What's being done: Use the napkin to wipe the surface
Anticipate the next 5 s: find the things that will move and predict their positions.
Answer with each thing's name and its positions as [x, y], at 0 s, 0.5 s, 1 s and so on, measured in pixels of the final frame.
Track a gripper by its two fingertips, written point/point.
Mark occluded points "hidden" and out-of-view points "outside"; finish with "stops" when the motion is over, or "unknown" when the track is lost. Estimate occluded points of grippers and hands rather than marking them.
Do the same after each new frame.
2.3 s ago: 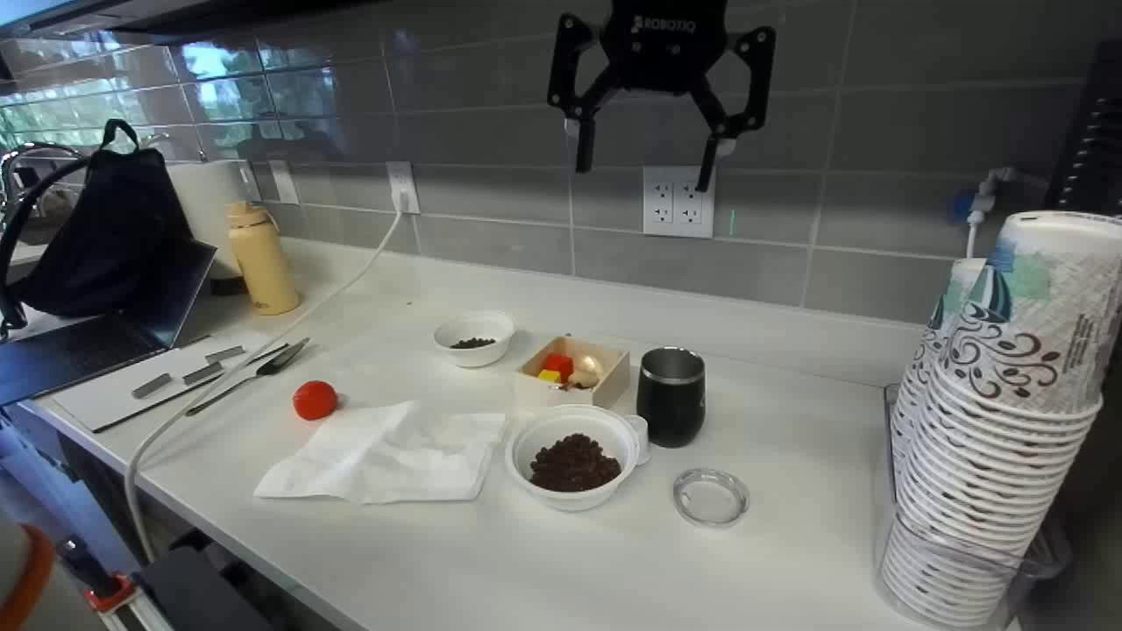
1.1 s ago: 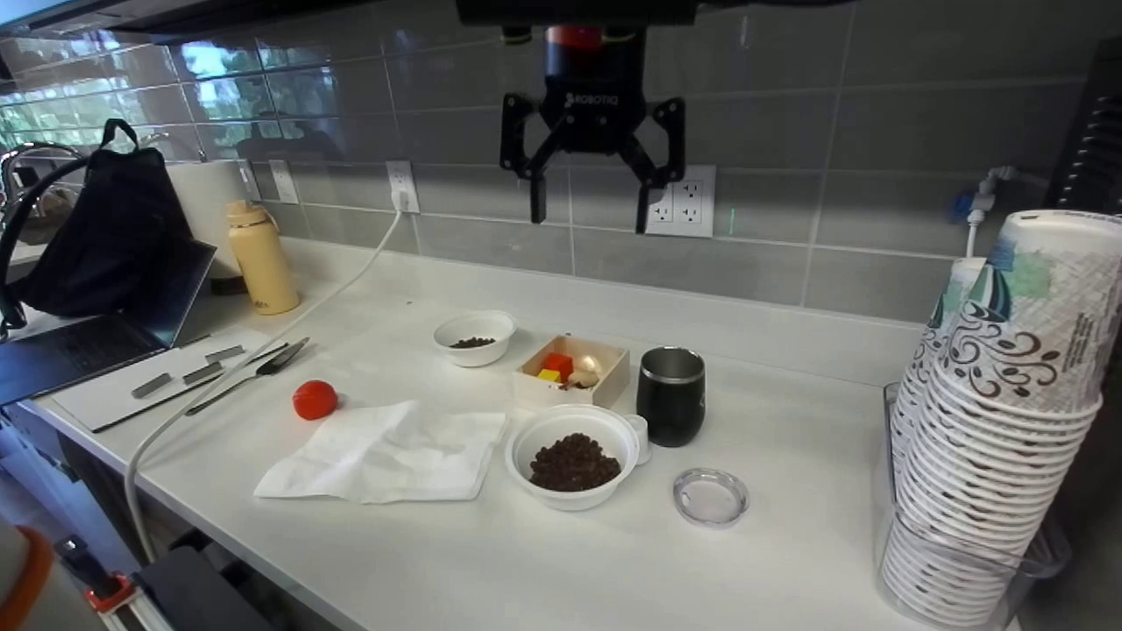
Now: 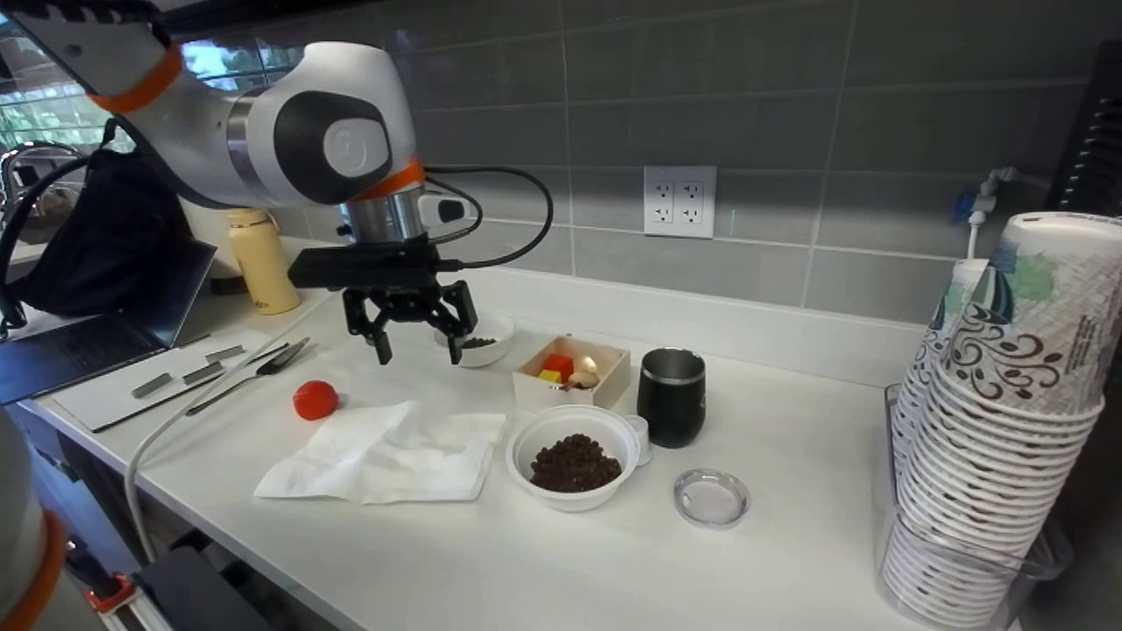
white paper napkin: [386, 454] [386, 454] [386, 454] [393, 438] [400, 423] [381, 409] [388, 422] [416, 430] [382, 430] [377, 454] [397, 461]
gripper: [456, 359]/[391, 360] [429, 406]/[366, 406] [426, 438]/[368, 433] [412, 443]/[386, 440] [416, 418]/[413, 418] [398, 407]/[395, 407] [410, 426]/[407, 426] [453, 441]/[450, 440] [395, 422]/[392, 421] [392, 454]/[389, 453] [450, 464]/[447, 463]

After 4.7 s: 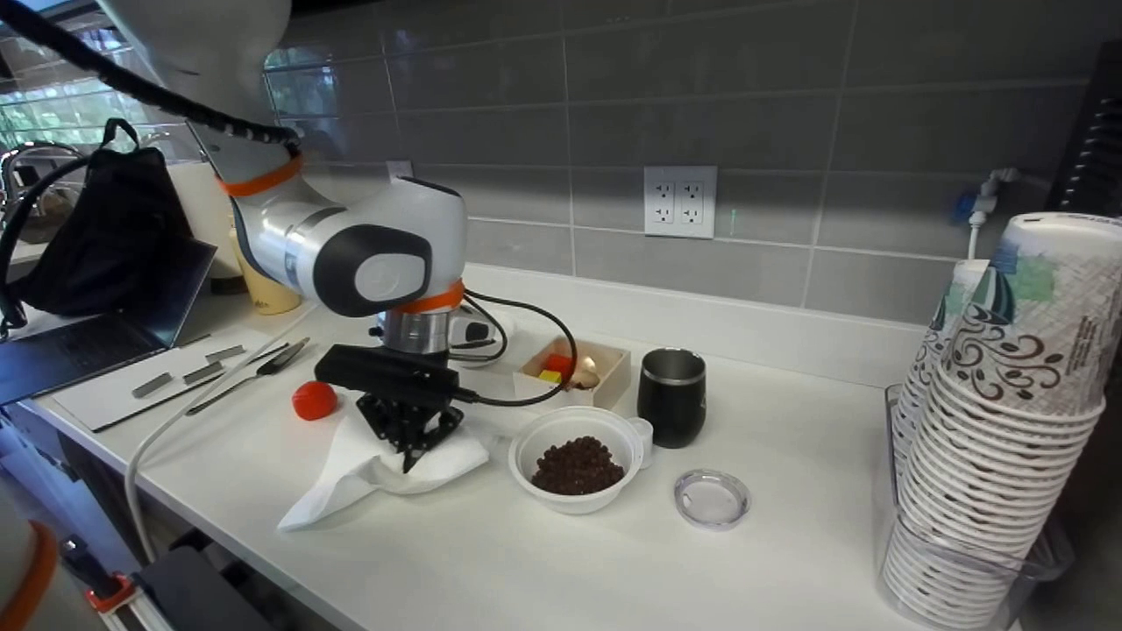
white paper napkin: [382, 464] [404, 459] [377, 482] [375, 512] [416, 544] [474, 584] [580, 619] hidden [692, 601] [701, 608] [720, 616]
gripper: [407, 467]/[404, 467] [445, 458]/[442, 457] [381, 478]/[378, 476] [382, 522]/[379, 520] [415, 555]/[412, 553] [484, 605]/[481, 602] outside outside [703, 626]/[698, 623] [673, 587]/[669, 584] outside

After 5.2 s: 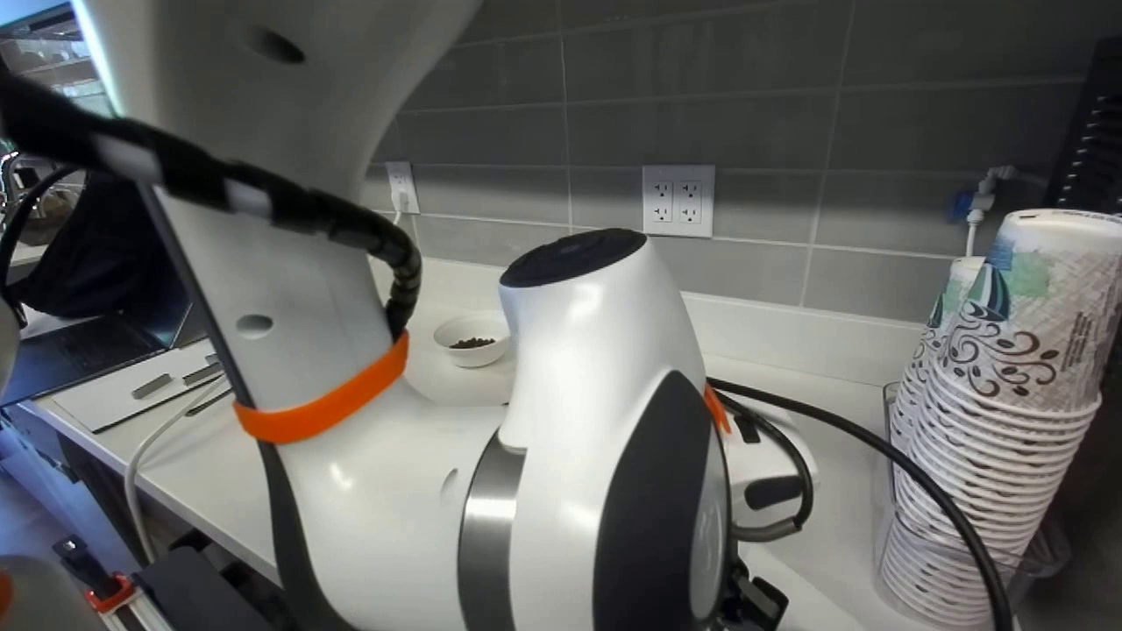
white paper napkin: [729, 619] [696, 552] [682, 569] [693, 619] [676, 617] [632, 591] [568, 570] [504, 548] [433, 526] [405, 409] [402, 381]
gripper: [715, 620]/[710, 616] [691, 534]/[687, 532] [686, 546]/[682, 544] outside outside [651, 571]/[646, 570] [618, 555]/[614, 554] [526, 547]/[522, 546] [459, 510]/[455, 508] [435, 403]/[431, 403] [399, 326]/[395, 327]

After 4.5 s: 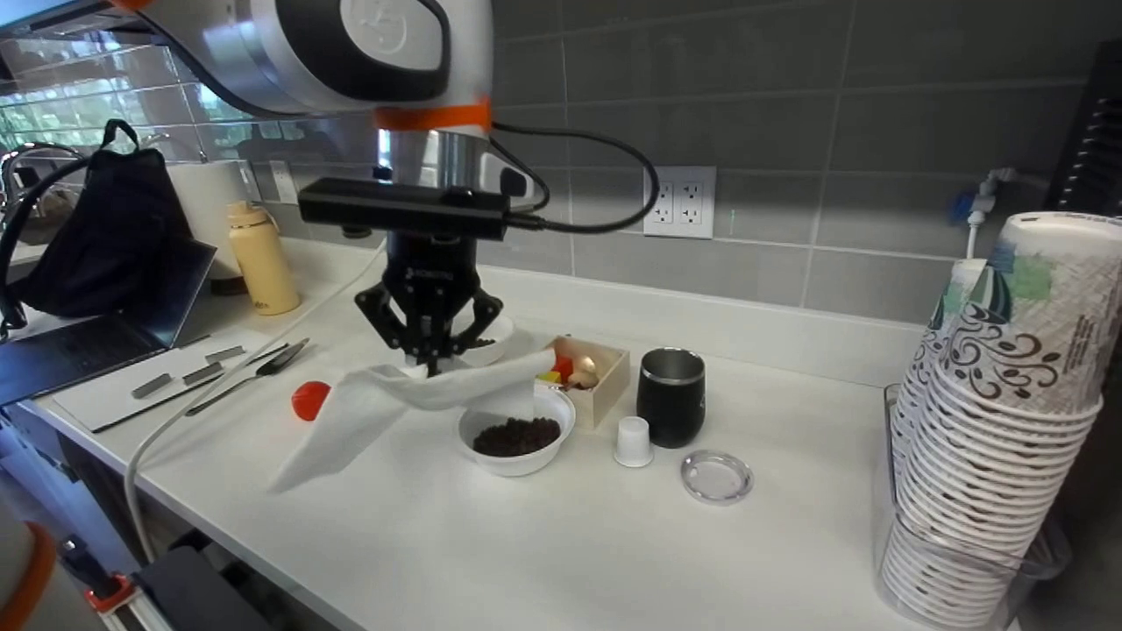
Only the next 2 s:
white paper napkin: [403, 401] [402, 379] [406, 368] [418, 387] [415, 401]
gripper: [434, 395]/[429, 394] [398, 326]/[394, 326] [416, 355]/[413, 356] [426, 351]/[404, 359] [446, 330]/[392, 349]

